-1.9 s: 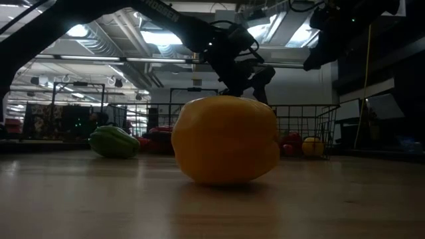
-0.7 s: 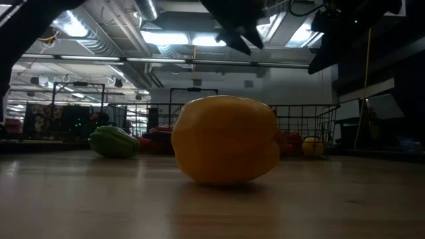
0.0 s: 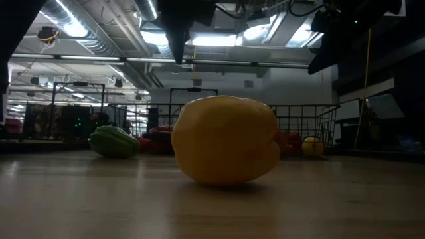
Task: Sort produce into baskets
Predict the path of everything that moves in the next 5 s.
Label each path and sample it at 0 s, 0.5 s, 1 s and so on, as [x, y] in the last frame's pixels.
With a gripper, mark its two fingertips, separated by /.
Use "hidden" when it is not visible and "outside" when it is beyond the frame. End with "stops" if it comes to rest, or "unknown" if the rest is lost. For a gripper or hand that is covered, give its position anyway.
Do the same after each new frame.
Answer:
robot's left gripper: [180, 65]/[179, 60] [153, 91]/[141, 87] [145, 118]/[129, 118] [139, 127]/[124, 128] [144, 128]/[130, 130] [144, 128]/[125, 128] [142, 128]/[127, 128] [138, 130]/[124, 127] [141, 131]/[131, 128] [145, 131]/[128, 129] [131, 149]/[110, 152]

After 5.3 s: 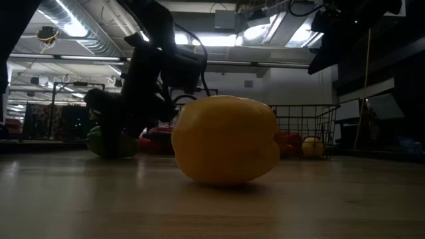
green chayote: [112, 142] [130, 120] [148, 99] [182, 78] [199, 75] hidden hidden hidden hidden hidden hidden
robot's left gripper: [128, 151]/[109, 155] [126, 145]/[111, 149] [149, 115]/[142, 111] [201, 74]/[202, 66] [212, 75]/[217, 71] [200, 97]/[207, 95] [197, 119]/[202, 121] [194, 120]/[201, 124] [195, 120]/[203, 123] stops

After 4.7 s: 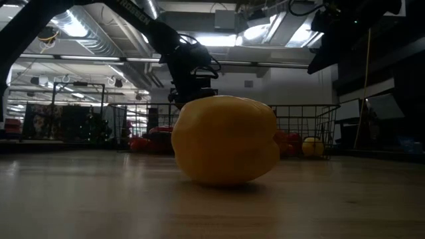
robot's left gripper: [195, 121]/[204, 123] [195, 121]/[207, 123] [209, 97]/[218, 97] [234, 75]/[241, 65] [231, 64]/[225, 45] [211, 57]/[194, 30] [214, 38]/[188, 0] [228, 23]/outside [230, 23]/outside [230, 29]/outside [231, 29]/outside
robot's right gripper: [310, 71]/[310, 74] [310, 71]/[310, 74] [310, 71]/[310, 74] [310, 71]/[310, 74] [307, 69]/[309, 73] [312, 41]/[309, 57] [313, 32]/[308, 47] outside/[293, 21] [294, 45]/[281, 63] [282, 63]/[272, 76] [303, 51]/[295, 58]

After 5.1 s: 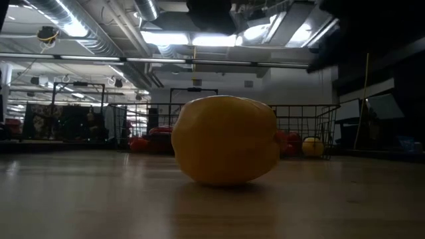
robot's left gripper: [232, 28]/outside [235, 27]/outside [235, 27]/outside [236, 27]/outside [236, 28]/outside [235, 30]/outside [242, 25]/outside [251, 73]/[217, 34] [249, 110]/[209, 95] [243, 118]/[188, 110] [241, 141]/[182, 148]
robot's right gripper: [313, 64]/[305, 70] [326, 74]/[318, 85] [340, 78]/[329, 90] [339, 84]/[330, 95] [336, 89]/[329, 99] stops

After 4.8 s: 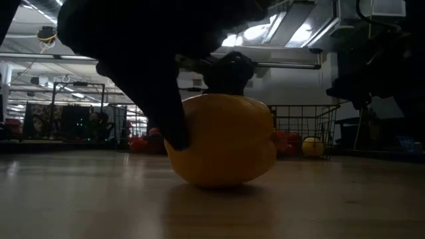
yellow bell pepper: [220, 141] [224, 126] [228, 112] [232, 98] [217, 70] [204, 86] [195, 104] [194, 117] [194, 120] [193, 121] [185, 123]
robot's left gripper: [241, 136]/[182, 141] [245, 140]/[191, 146] [245, 137]/[204, 141] [244, 103]/[220, 98] [223, 75]/[216, 68] [200, 85]/[202, 82] [195, 107]/[198, 105] [194, 117]/[196, 115] [194, 124]/[196, 121] [194, 124]/[197, 118] [195, 122]/[198, 114]

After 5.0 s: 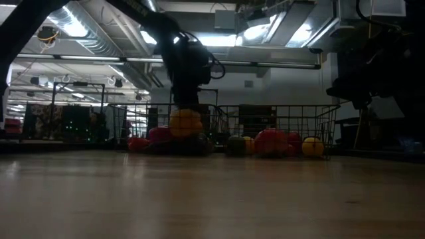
robot's left gripper: [195, 122]/[198, 114] [193, 77]/[192, 62] [178, 47]/[177, 30] [159, 54]/[154, 34] [142, 66]/[137, 48] [138, 59]/[137, 50] [125, 55]/[124, 51] [118, 54]/[118, 54] [117, 66]/[117, 65] stops

